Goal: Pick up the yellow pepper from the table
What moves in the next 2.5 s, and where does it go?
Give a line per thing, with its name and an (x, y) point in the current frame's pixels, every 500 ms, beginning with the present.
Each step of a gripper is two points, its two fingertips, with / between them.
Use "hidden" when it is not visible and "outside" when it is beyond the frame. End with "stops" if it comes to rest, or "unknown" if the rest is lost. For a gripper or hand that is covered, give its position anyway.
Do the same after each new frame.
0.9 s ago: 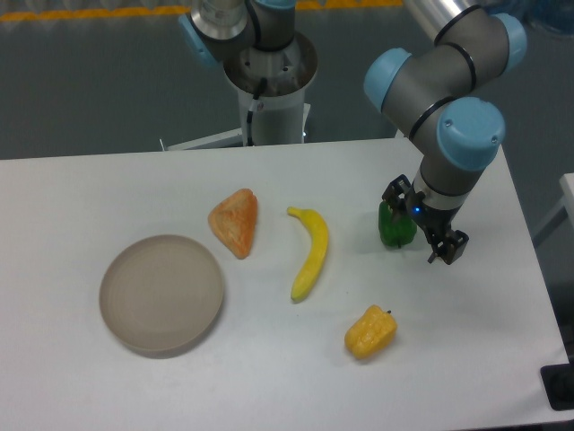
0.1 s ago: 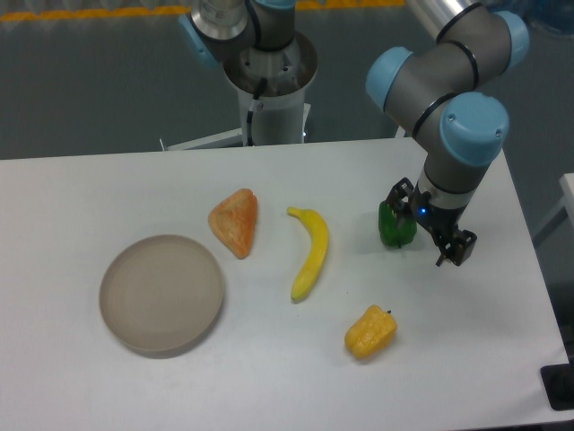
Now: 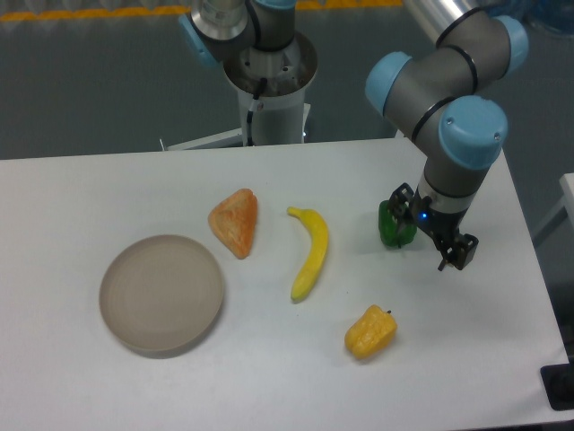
yellow pepper: (370, 332) (370, 332) (370, 332) (370, 332) (373, 321) (396, 268)
gripper: (444, 264)/(402, 231) (431, 319)/(389, 286) (410, 333)/(369, 301) (392, 340)/(353, 308) (377, 328)/(370, 322) (399, 276)/(391, 272)

